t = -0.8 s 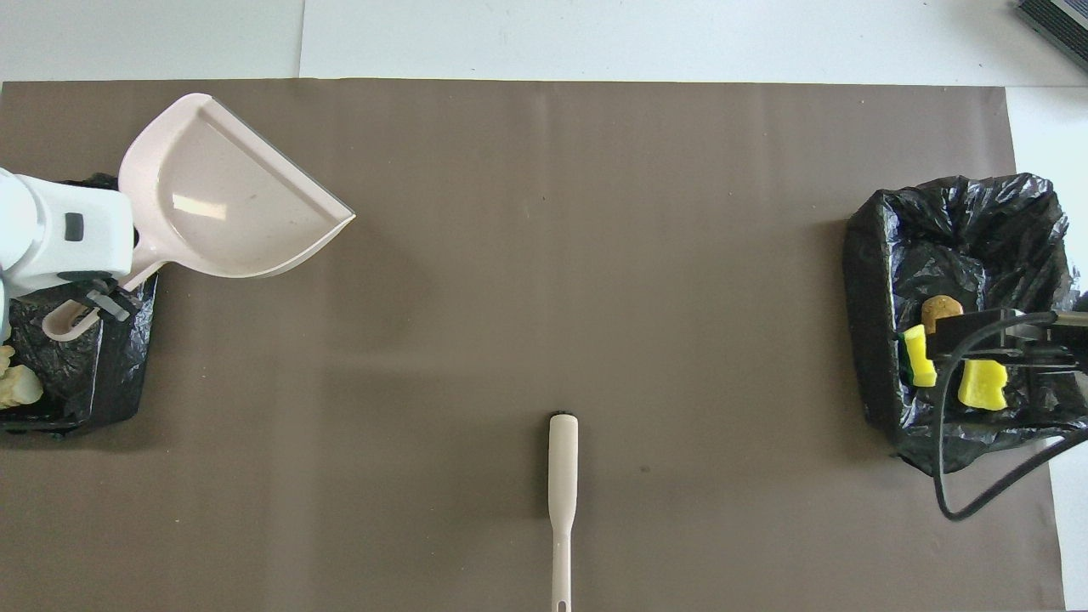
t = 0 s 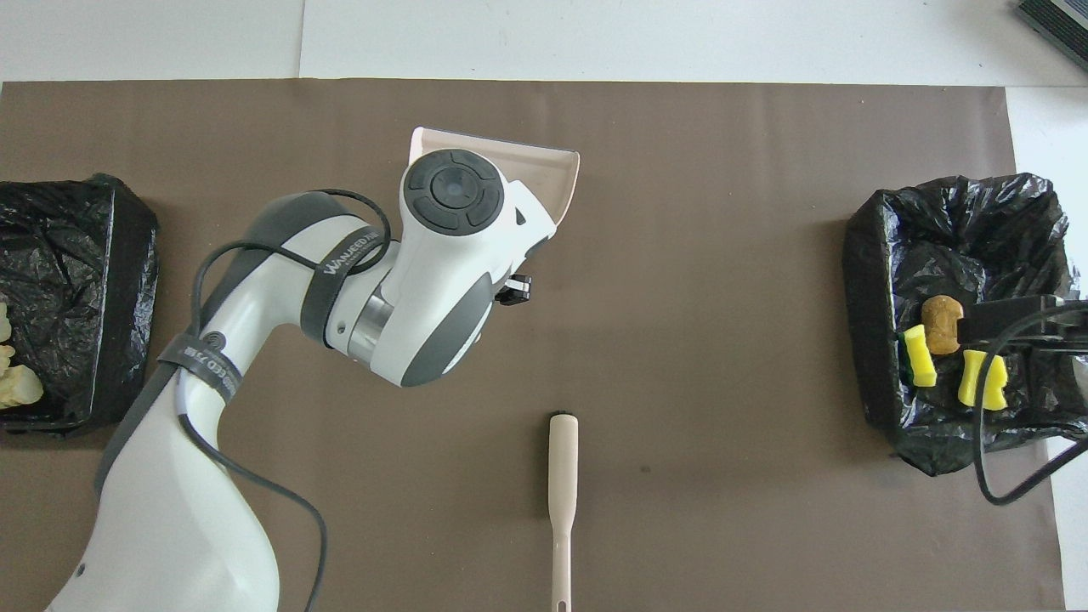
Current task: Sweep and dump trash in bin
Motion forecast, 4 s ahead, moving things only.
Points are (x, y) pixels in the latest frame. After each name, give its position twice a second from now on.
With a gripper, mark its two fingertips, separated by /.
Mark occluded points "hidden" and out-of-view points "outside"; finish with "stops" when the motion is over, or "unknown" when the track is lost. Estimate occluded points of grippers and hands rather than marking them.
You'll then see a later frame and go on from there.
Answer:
pale pink dustpan: (488, 202) (520, 211) (551, 216) stops
robot's left gripper: (491, 298)/(469, 294) (547, 302)/(526, 301) (560, 305)/(539, 304) (574, 290)/(518, 289) (477, 230)/(405, 225) (344, 221)/(261, 213) (181, 257)/(76, 244) (40, 295)/outside (9, 316)/outside

